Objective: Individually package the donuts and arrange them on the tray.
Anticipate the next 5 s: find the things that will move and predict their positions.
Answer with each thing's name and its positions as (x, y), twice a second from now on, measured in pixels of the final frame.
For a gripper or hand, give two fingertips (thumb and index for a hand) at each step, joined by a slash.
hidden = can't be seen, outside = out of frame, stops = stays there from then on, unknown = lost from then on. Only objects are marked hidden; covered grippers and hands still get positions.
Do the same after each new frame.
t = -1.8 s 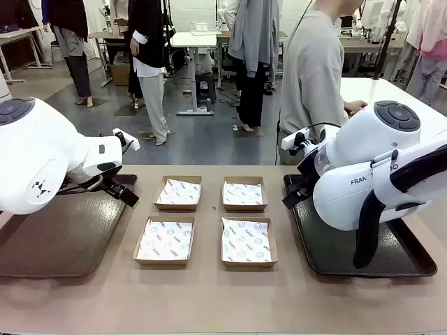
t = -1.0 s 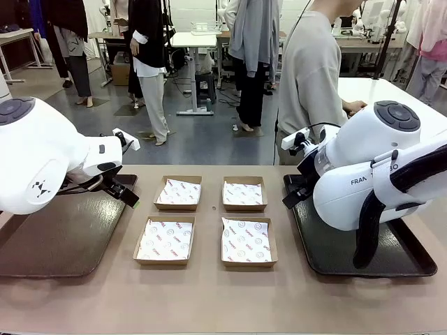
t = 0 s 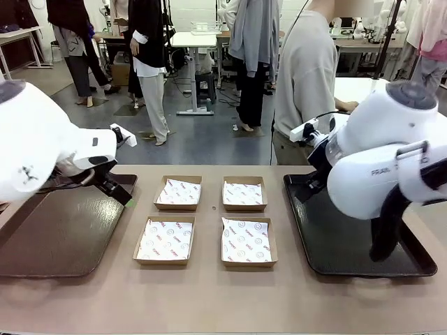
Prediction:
small black serving tray: hidden hidden (354, 123) (351, 127) (319, 124) (288, 119) (236, 122) (210, 126) (209, 131) (207, 137) (201, 142)
purple donut with white drizzle: hidden hidden hidden (328, 122) (296, 116) (268, 111) (222, 111) (198, 114) (196, 119) (192, 124) (182, 129)
chocolate sprinkled donut: hidden hidden (342, 115) (339, 116) (317, 112) (294, 111) (250, 113) (226, 117) (228, 122) (226, 126) (219, 129)
yellow sprinkled donut: hidden hidden hidden (356, 131) (314, 127) (274, 121) (221, 122) (192, 125) (189, 131) (186, 138) (179, 144)
red glazed donut: hidden hidden hidden (367, 123) (337, 122) (303, 121) (251, 124) (223, 129) (224, 135) (224, 140) (220, 145)
hand on the left: outside outside outside (335, 131)/(335, 140) (292, 123)/(290, 131) (252, 115)/(248, 121) (202, 114)/(196, 118) (174, 117)/(167, 121) (170, 123)/(163, 127) (164, 129)/(157, 134) (154, 135)/(146, 141)
hand on the right: (355, 107)/(359, 110) (349, 108)/(352, 112) (353, 110)/(355, 114) (361, 114)/(365, 113) (342, 115)/(347, 115) (320, 117)/(326, 119) (272, 123)/(279, 125) (249, 127)/(256, 130) (253, 131)/(260, 135) (254, 134)/(262, 139) (249, 137)/(258, 142)
robot's left gripper: (128, 204)/(107, 187) (90, 203)/(72, 186) (84, 204)/(65, 187) (83, 186)/(72, 186) (28, 146)/(41, 178) (16, 164)/(25, 199) (12, 167)/(20, 203) stops
robot's right gripper: (323, 182)/(299, 199) (354, 199)/(329, 218) (360, 203)/(335, 221) (368, 206)/(346, 205) (417, 202)/(417, 177) (431, 228)/(437, 203) (440, 224)/outside (439, 229)/(446, 203) stops

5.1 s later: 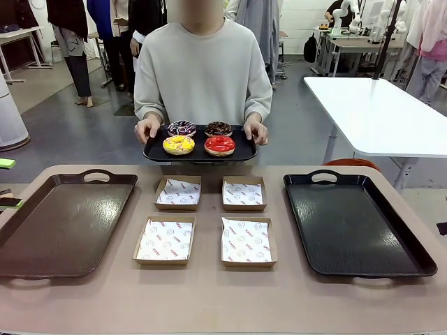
small black serving tray: (200, 143) (202, 144) (209, 139) (217, 136) (220, 133) stops
purple donut with white drizzle: (182, 130) (183, 130) (191, 126) (199, 123) (202, 121) stops
chocolate sprinkled donut: (219, 131) (220, 131) (227, 127) (234, 125) (236, 122) stops
yellow sprinkled donut: (179, 145) (180, 145) (187, 141) (197, 137) (200, 135) stops
red glazed donut: (219, 146) (221, 146) (228, 142) (236, 138) (238, 135) stops
hand on the left: (153, 136)/(145, 142) (154, 136)/(147, 142) (162, 132)/(155, 138) (171, 130)/(164, 135) (174, 128)/(168, 133) stops
hand on the right: (249, 138)/(258, 142) (250, 139)/(258, 144) (257, 136)/(265, 140) (264, 133)/(272, 137) (266, 131)/(274, 135) stops
robot's right gripper: (439, 229)/(446, 203) (439, 229)/(446, 203) (437, 229)/(444, 203) (367, 194)/(353, 168) (332, 191)/(300, 179) (307, 210)/(272, 207) (302, 218)/(268, 215) (291, 234)/(258, 230) stops

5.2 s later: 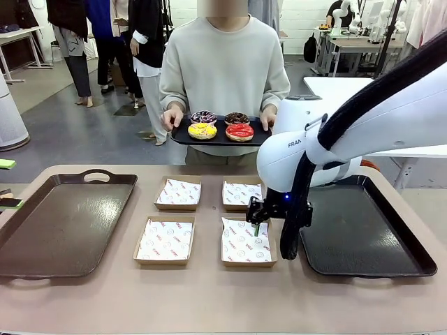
small black serving tray: (221, 131) (222, 131) (222, 131) (222, 131) (220, 131) (220, 131) (220, 132) (221, 135) (223, 137) (226, 137) (228, 137)
purple donut with white drizzle: (203, 119) (204, 119) (204, 119) (204, 119) (203, 118) (202, 118) (202, 118) (205, 114) (226, 115) (254, 153) (256, 155)
yellow sprinkled donut: (202, 131) (203, 131) (203, 132) (203, 132) (201, 132) (200, 132) (201, 135) (201, 138) (203, 140) (206, 140) (209, 139)
red glazed donut: (240, 132) (240, 133) (240, 133) (240, 134) (238, 133) (237, 133) (238, 135) (238, 139) (240, 139) (242, 139) (246, 139)
paper-lined cardboard box: (249, 242) (249, 242) (247, 242) (245, 239) (247, 203) (250, 166) (256, 156) stops
hand on the left: (176, 126)/(170, 130) (177, 126)/(170, 130) (177, 126)/(171, 130) (177, 126)/(171, 130) (175, 125)/(169, 130) (179, 120)/(180, 119) (192, 115)/(203, 108) (207, 113)/(219, 111) (228, 114)/(243, 113) (258, 144)/(273, 154) (193, 125)/(201, 119)
robot's right gripper: (291, 238)/(256, 234) (275, 242)/(263, 241) (271, 242)/(265, 242) (269, 236)/(269, 236) (272, 194)/(271, 194) (276, 156)/(276, 156) stops

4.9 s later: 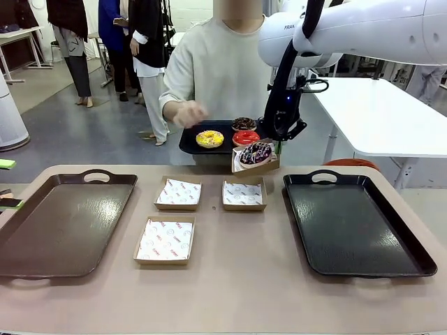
small black serving tray: (229, 137) (224, 138) (216, 140) (219, 135) (223, 131) stops
purple donut with white drizzle: (256, 155) (256, 155) (256, 155) (291, 165) (325, 177) (326, 183) (326, 189) (326, 189) (326, 189) (330, 206) (333, 219)
chocolate sprinkled donut: (244, 125) (237, 126) (229, 128) (232, 124) (237, 119) stops
yellow sprinkled donut: (210, 139) (205, 140) (196, 142) (199, 136) (204, 131) stops
red glazed donut: (247, 139) (242, 140) (233, 141) (236, 136) (241, 131) stops
paper-lined cardboard box: (256, 158) (256, 158) (256, 158) (294, 168) (330, 180) (330, 186) (331, 191) (331, 191) (331, 191) (335, 208) (338, 221)
hand on the left: (196, 123)/(207, 114) (180, 133)/(174, 137) (170, 135)/(165, 140) (173, 130)/(168, 134) (177, 125)/(172, 129) (179, 124)/(173, 128) stops
hand on the right: outside outside (259, 135)/(265, 137) (262, 131)/(269, 134) (267, 127)/(273, 130) (269, 126)/(275, 129) stops
robot's left gripper: (13, 168)/(21, 204) (13, 168)/(21, 204) (19, 168)/(24, 203) (75, 159)/(57, 187) (132, 185)/(97, 198) (153, 201)/(117, 207) (157, 220)/(122, 222) (158, 226)/(123, 227) (158, 225)/(123, 226) (155, 221)/(119, 225) (156, 225)/(121, 230)
robot's right gripper: (278, 153)/(277, 153) (277, 153)/(277, 153) (278, 153)/(278, 153) (313, 154)/(313, 154) (351, 177)/(350, 177) (355, 186)/(354, 186) (351, 188)/(351, 188) (351, 188)/(351, 188) (351, 188)/(351, 188) (357, 208)/(356, 208) (360, 219)/(359, 219)

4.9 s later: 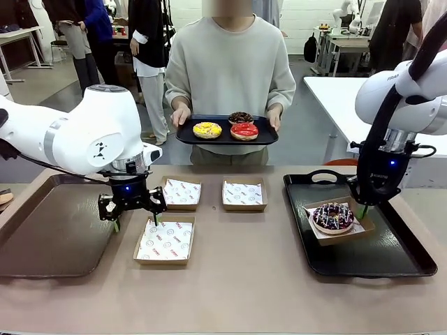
paper-lined cardboard box: (166, 240) (166, 240) (166, 240) (166, 240) (166, 240) (166, 240) (166, 240) (166, 240) (165, 239) (163, 238) (164, 224)
hand on the left: (182, 124)/(176, 127) (182, 124)/(176, 127) (183, 124)/(176, 127) (183, 124)/(177, 127) (184, 124)/(177, 127) (184, 124)/(177, 127) (184, 124)/(177, 127) (183, 124)/(177, 127) (183, 124)/(177, 127) (184, 123)/(177, 126) (193, 121)/(189, 122)
robot's left gripper: (156, 224)/(120, 228) (158, 228)/(123, 233) (158, 228)/(124, 233) (158, 229)/(123, 233) (158, 230)/(123, 234) (157, 231)/(122, 235) (153, 233)/(127, 236) (150, 236)/(136, 237) (146, 238)/(141, 238) (144, 237)/(143, 237) (133, 216)/(133, 216)
robot's right gripper: (360, 217)/(359, 217) (358, 222)/(357, 222) (357, 221)/(356, 221) (355, 224)/(355, 224) (354, 226)/(354, 226) (358, 221)/(358, 221) (363, 222)/(353, 220) (370, 222)/(347, 218) (376, 221)/(343, 216) (376, 218)/(341, 212) (383, 195)/(361, 177)

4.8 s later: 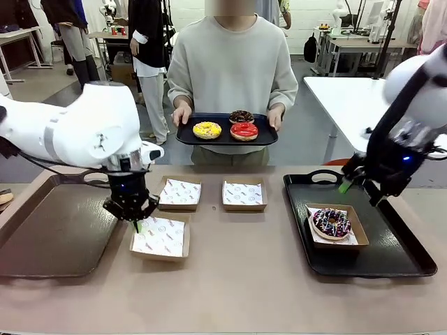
small black serving tray: (226, 129) (226, 129) (226, 130) (227, 132) (228, 133) (231, 133) (234, 134) (235, 135) (228, 134) (224, 135) (222, 135)
chocolate sprinkled donut: (241, 117) (241, 118) (241, 118) (241, 119) (230, 110) (210, 122) (189, 151) (184, 159) (184, 158) (184, 158) (178, 156)
yellow sprinkled donut: (207, 131) (207, 131) (207, 131) (207, 133) (209, 134) (212, 136) (215, 137) (215, 137) (209, 134) (204, 135) (202, 135)
red glazed donut: (244, 131) (244, 132) (244, 132) (244, 134) (246, 135) (248, 135) (251, 136) (252, 136) (246, 135) (242, 136) (240, 137)
paper-lined cardboard box: (161, 237) (168, 205) (174, 173) (181, 159) (183, 156) (184, 156) (184, 156) (184, 158) (184, 158) (184, 158) (178, 156)
hand on the left: (184, 123)/(177, 126) (206, 118)/(208, 117) (227, 114)/(238, 109) (236, 120)/(251, 117) (224, 114)/(242, 108) (214, 123)/(221, 121) (210, 149)/(196, 156) (210, 148)/(196, 154) (182, 127)/(175, 132) (174, 127)/(168, 132) (173, 128)/(167, 132)
robot's left gripper: (139, 231)/(138, 231) (133, 190)/(133, 190) (153, 162)/(152, 162) (162, 153)/(161, 153) stops
robot's right gripper: (371, 205)/(342, 193) (414, 195)/(404, 169) (440, 208)/(445, 180) (446, 219)/outside (446, 219)/outside (446, 219)/outside (446, 219)/outside (446, 219)/outside (446, 219)/outside (446, 219)/outside (443, 217)/outside

